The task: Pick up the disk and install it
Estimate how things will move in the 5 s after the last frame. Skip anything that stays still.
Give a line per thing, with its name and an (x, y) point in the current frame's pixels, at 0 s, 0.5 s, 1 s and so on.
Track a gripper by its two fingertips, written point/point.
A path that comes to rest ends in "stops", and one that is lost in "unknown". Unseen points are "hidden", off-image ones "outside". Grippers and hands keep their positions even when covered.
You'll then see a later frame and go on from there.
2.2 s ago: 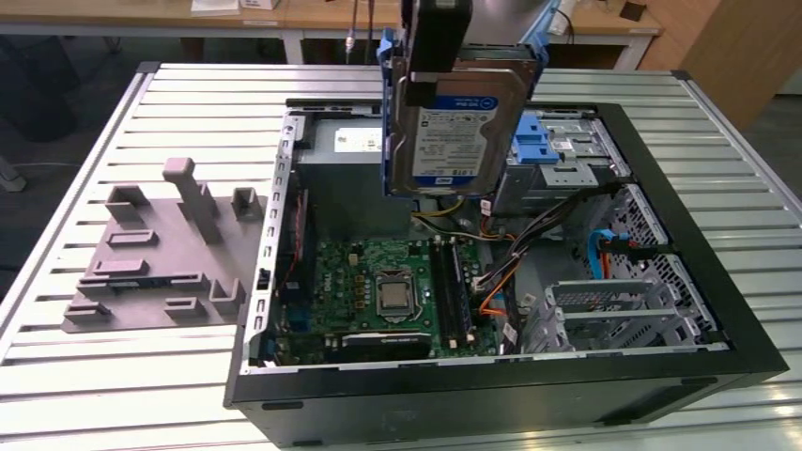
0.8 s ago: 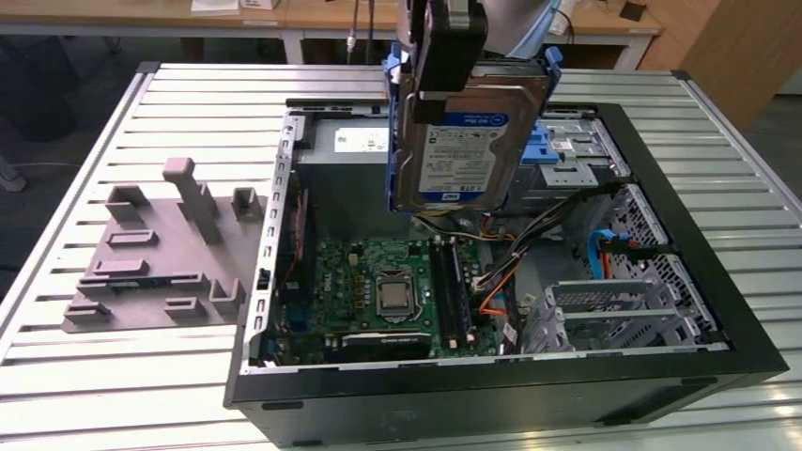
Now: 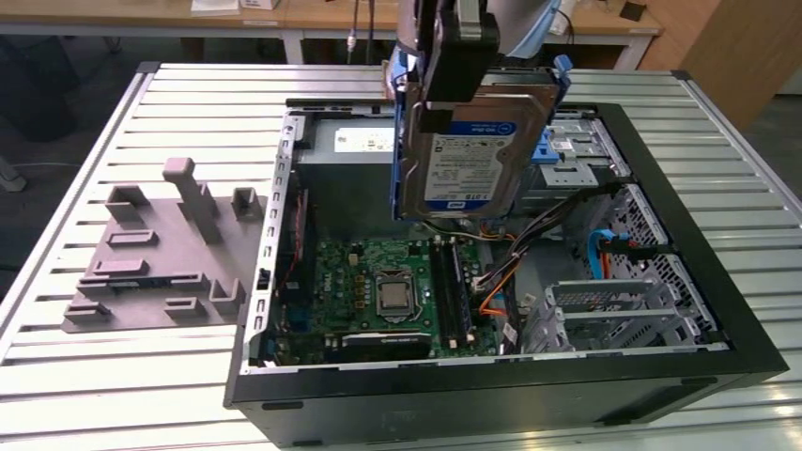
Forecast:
hard disk in blue caddy: (472, 147) (478, 151) (484, 156) (490, 161) (497, 167) (504, 172) (511, 178) (521, 187) (531, 195) (540, 204) (550, 213)
gripper: (433, 104)/(436, 128) (443, 104)/(448, 128) (446, 110)/(450, 134) (448, 119)/(453, 145) (453, 126)/(458, 153) (466, 128)/(472, 154) (471, 132)/(477, 160) (475, 145)/(481, 174) (479, 159)/(486, 190) (494, 162)/(502, 193) (511, 165)/(519, 196)

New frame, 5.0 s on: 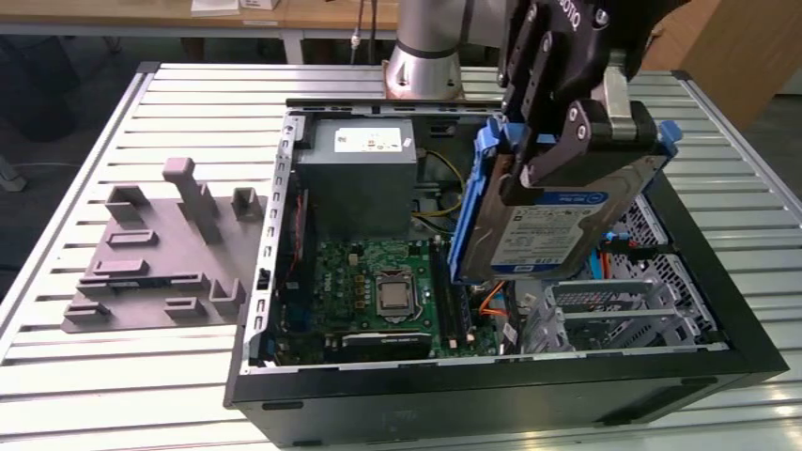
hard disk in blue caddy: (550, 213) (559, 217) (569, 222) (579, 228) (587, 231) (594, 234) (604, 236) (614, 239) (621, 240) (628, 240) (635, 240)
gripper: (511, 165)/(519, 196) (517, 169)/(526, 200) (529, 176)/(539, 207) (542, 182)/(553, 213) (554, 186)/(565, 217) (555, 187)/(567, 219) (555, 188)/(567, 220) (573, 194)/(586, 226) (593, 196)/(607, 228) (606, 197)/(620, 228) (608, 197)/(623, 228)

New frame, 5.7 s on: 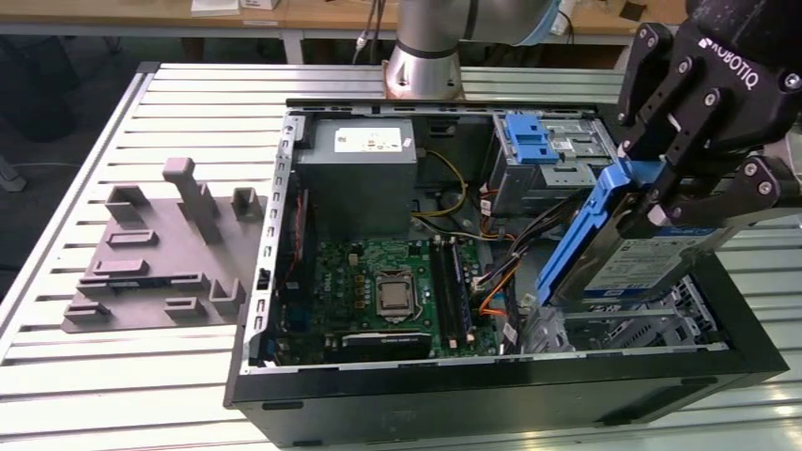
hard disk in blue caddy: (645, 241) (648, 241) (654, 241) (662, 241) (667, 243) (668, 245) (669, 246) (667, 248) (665, 249) stops
gripper: (619, 197)/(634, 228) (619, 197)/(634, 228) (627, 197)/(642, 228) (637, 198)/(653, 229) (643, 199)/(659, 230) (645, 201)/(661, 232) (644, 203)/(661, 234) stops

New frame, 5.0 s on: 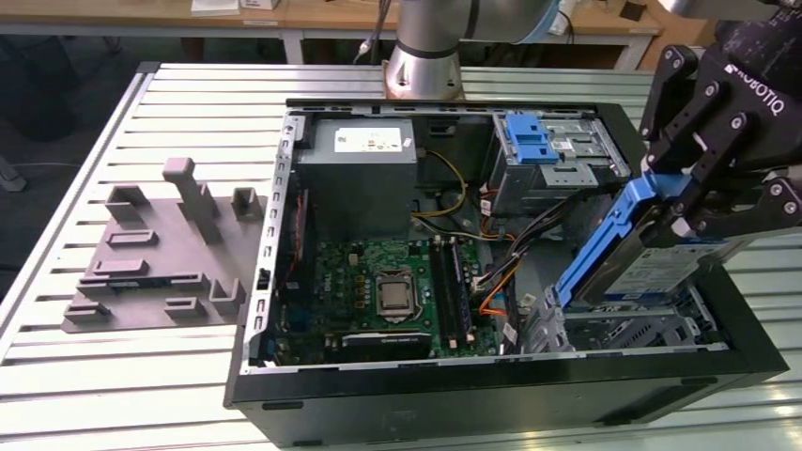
hard disk in blue caddy: (662, 252) (660, 253) (659, 255) (658, 257) (656, 258) (653, 261) (651, 263) (648, 265) (645, 268) (643, 270) (640, 273)
gripper: (640, 206)/(656, 237) (639, 208)/(655, 238) (638, 209)/(654, 239) (637, 210)/(652, 241) (636, 212)/(651, 242) (634, 214)/(649, 245) (632, 217)/(646, 248) (629, 221)/(643, 251) (627, 224)/(641, 254) (625, 226)/(639, 256) (622, 230)/(636, 259)

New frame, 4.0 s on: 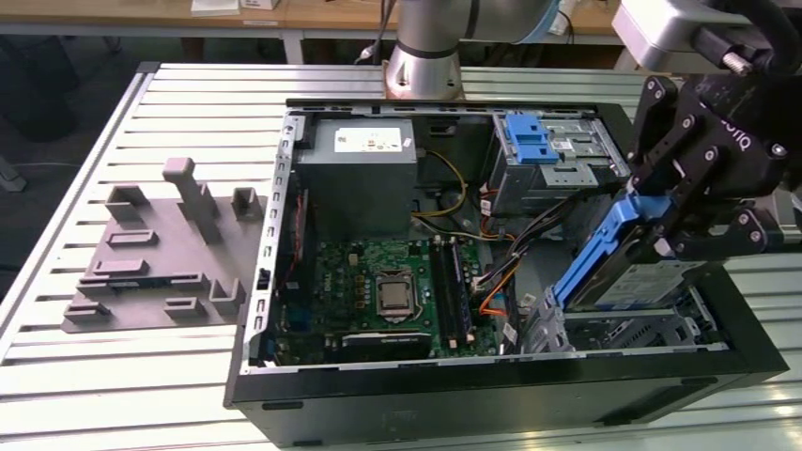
hard disk in blue caddy: (645, 268) (643, 270) (640, 273) (638, 275) (636, 278) (633, 280) (630, 283) (628, 286) (626, 288) stops
gripper: (627, 224)/(641, 254) (625, 226)/(639, 256) (622, 230)/(636, 259) (620, 232)/(634, 262) (618, 235)/(631, 265) (616, 238)/(629, 268) (614, 241)/(627, 271) (611, 245)/(624, 274) (609, 248)/(621, 277) (606, 252)/(618, 281) (604, 255)/(616, 284)

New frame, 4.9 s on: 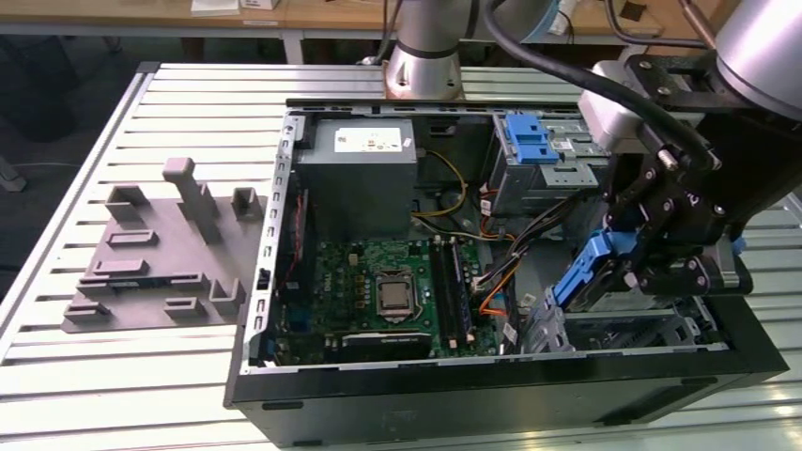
hard disk in blue caddy: (622, 292) (619, 294) (617, 296) (617, 297) (617, 297) (616, 298) (615, 299) (614, 299) (603, 312) (591, 324) (591, 324)
gripper: (605, 255)/(616, 283) (602, 258)/(613, 287) (600, 261)/(611, 290) (599, 262)/(611, 290) (599, 263)/(610, 291) (598, 264)/(609, 292) (597, 265)/(608, 293) (596, 266)/(607, 294) (595, 263)/(609, 298) (595, 263)/(609, 298) (597, 271)/(605, 291)

